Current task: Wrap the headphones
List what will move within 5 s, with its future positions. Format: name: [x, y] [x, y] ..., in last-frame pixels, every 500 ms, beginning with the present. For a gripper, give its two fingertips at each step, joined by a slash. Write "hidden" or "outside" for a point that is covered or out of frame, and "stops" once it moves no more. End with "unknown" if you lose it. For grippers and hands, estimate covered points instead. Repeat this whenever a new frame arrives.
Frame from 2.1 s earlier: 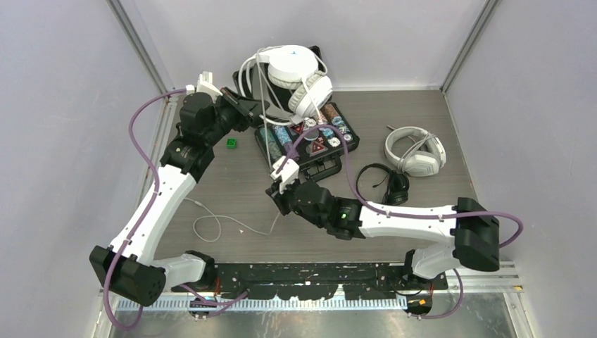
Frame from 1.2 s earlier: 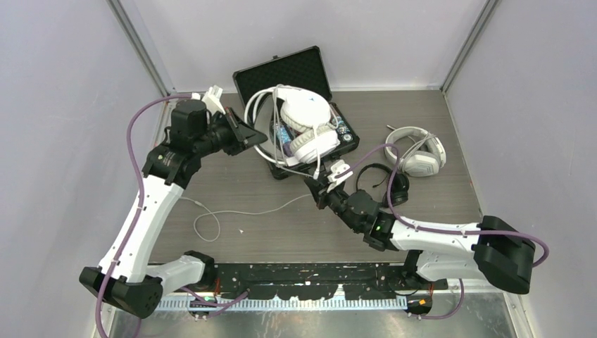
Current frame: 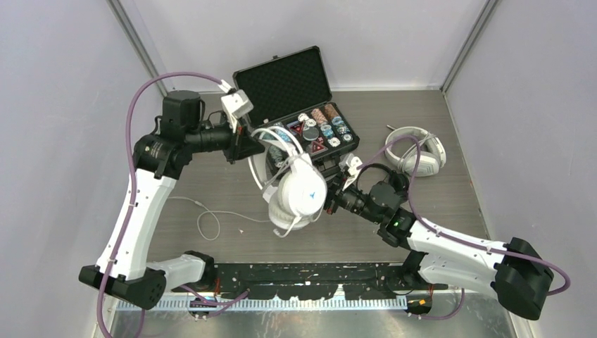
white wired headphones: [290, 181] [285, 194] [286, 194] [287, 187] [287, 181] [288, 180] [286, 179] [281, 179] [281, 173] [283, 157] [288, 148]
robot's left gripper: [263, 147]/[264, 147] [268, 156]/[268, 157] [271, 153]/[271, 154] [272, 144]/[272, 145] [270, 138]/[270, 139] [266, 142]/[267, 143] [265, 143]/[265, 143] [256, 148]/[256, 149] [247, 150]/[247, 150] [245, 147]/[246, 147] [251, 151]/[252, 151]
robot's right gripper: [305, 188]/[305, 188] [308, 204]/[308, 203] [305, 205]/[305, 205] [306, 187]/[306, 187] [311, 175]/[311, 175] [314, 176]/[313, 176] [314, 170]/[313, 170] [309, 153]/[308, 153] [298, 136]/[298, 137] [285, 146]/[285, 147] [277, 168]/[278, 168]

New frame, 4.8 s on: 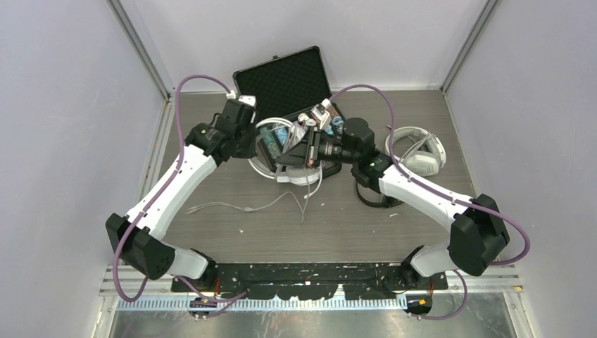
white wired headphones: [287, 152] [291, 139] [294, 128] [295, 113] [297, 99] [294, 90] [293, 82] [281, 83] [283, 95] [289, 152] [284, 170]
robot's left gripper: [250, 151]/[251, 151] [256, 146]/[257, 146] [260, 139]/[261, 139] [264, 131]/[264, 131] [269, 124]/[269, 124] [267, 117]/[267, 117] [266, 110]/[266, 109] [256, 108]/[257, 108] [256, 112]/[257, 112] [255, 143]/[256, 143] [253, 152]/[254, 152]
robot's right gripper: [278, 161]/[278, 162] [282, 167]/[284, 166] [283, 170]/[283, 170] [288, 178]/[289, 177] [280, 182]/[286, 174] [274, 182]/[282, 172] [276, 186]/[280, 183] [299, 165]/[299, 165] [308, 154]/[308, 154] [322, 140]/[322, 140] [327, 141]/[327, 141]

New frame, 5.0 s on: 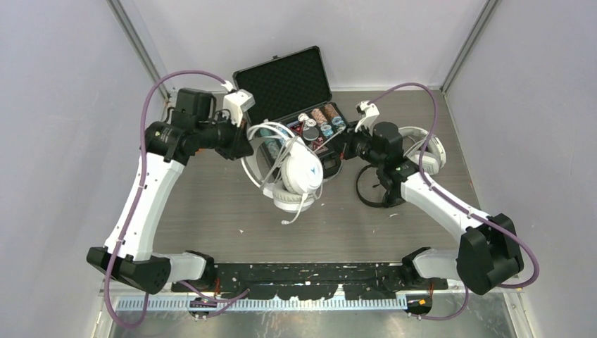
white wired headphones: [285, 168] [281, 183] [277, 182] [281, 170] [284, 156] [291, 140] [291, 135] [288, 122] [284, 124] [278, 126] [276, 119]
robot's left gripper: [252, 151]/[253, 151] [255, 151]/[256, 152] [251, 148]/[252, 149] [248, 148]/[249, 148] [250, 149]/[250, 149] [252, 146]/[253, 145] [255, 148]/[256, 147] [256, 142]/[257, 142] [248, 148]/[248, 147] [240, 154]/[241, 153] [242, 142]/[242, 142]
robot's right gripper: [328, 141]/[328, 141] [331, 160]/[331, 160] [324, 160]/[324, 160] [299, 175]/[299, 175] [285, 179]/[286, 179] [290, 182]/[290, 182] [290, 179]/[290, 179] [289, 179]/[290, 179] [290, 178]/[291, 177] [279, 187]/[284, 181] [282, 198]/[286, 191]

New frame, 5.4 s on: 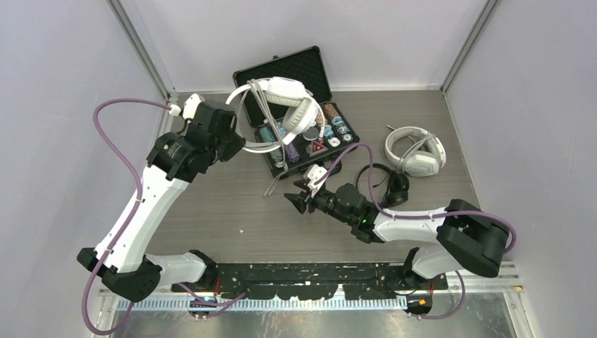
white wired headphones: [275, 113] [275, 108] [274, 104] [275, 103] [285, 116] [300, 147] [302, 177] [300, 192] [292, 204] [282, 213] [284, 209]
robot's left gripper: [241, 141]/[242, 140] [241, 137]/[242, 136] [243, 135]/[243, 134] [243, 131]/[244, 130] [247, 136]/[248, 135] [266, 145]/[266, 146] [267, 153]/[267, 154] [277, 156]/[277, 157] [277, 167]/[278, 168] [273, 174]/[273, 177] [267, 161]/[268, 185]
robot's right gripper: [285, 194]/[293, 183] [288, 186]/[301, 171] [282, 178]/[294, 163] [282, 177]/[284, 174] [298, 162]/[298, 161] [308, 159]/[308, 158] [315, 183]/[315, 183] [325, 198]/[325, 198] [317, 215]/[317, 215] [303, 220]/[303, 220] [305, 223]/[305, 223]

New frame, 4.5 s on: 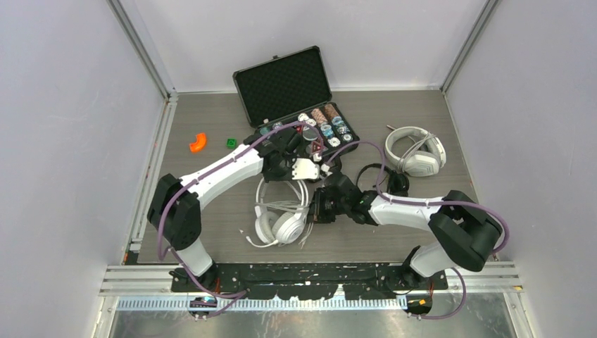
white wired headphones: [282, 213] [284, 209] [285, 208] [285, 208] [285, 208] [285, 208] [285, 208] [285, 208] [287, 208] [291, 207] [292, 206]
robot's left gripper: [273, 173]/[273, 177] [267, 159]/[269, 183] [275, 166]/[288, 179] [271, 186]/[285, 190] [262, 187]/[276, 191] [250, 189]/[264, 190] [247, 191]/[260, 192] [243, 176]/[260, 177] [246, 184]/[261, 184] [251, 187]/[265, 185] [249, 172]/[264, 171]
robot's right gripper: [303, 220]/[304, 220] [304, 223]/[305, 223] [302, 223]/[304, 223] [314, 220]/[318, 220] [317, 218]/[322, 219] [312, 228]/[314, 228] [324, 219]/[326, 219] [311, 192]/[316, 192] [303, 195]/[307, 194] [312, 200]/[315, 200] [308, 190]/[325, 189]

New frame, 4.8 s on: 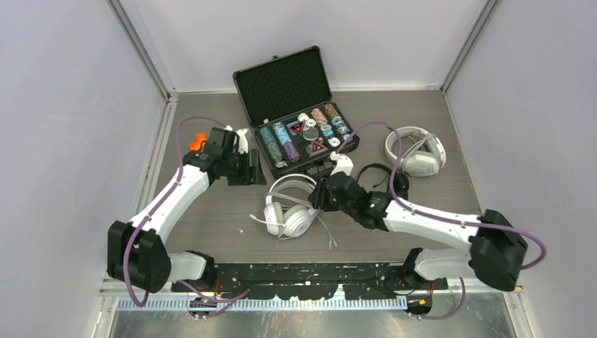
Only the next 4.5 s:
robot's left gripper: [251, 183]/[265, 182] [228, 136]/[253, 141] [223, 150]/[248, 158] [238, 178]/[261, 181] [234, 178]/[258, 184] [236, 179]/[256, 184] [241, 183]/[258, 187] [242, 186]/[259, 189] [229, 150]/[254, 157] [211, 134]/[239, 143]
robot's right gripper: [310, 198]/[319, 198] [330, 165]/[354, 161] [357, 177]/[378, 173] [327, 231]/[339, 229] [324, 239]/[336, 237] [328, 238]/[328, 238] [322, 228]/[322, 228] [325, 226]/[330, 227] [321, 193]/[346, 191] [383, 153]/[409, 153]

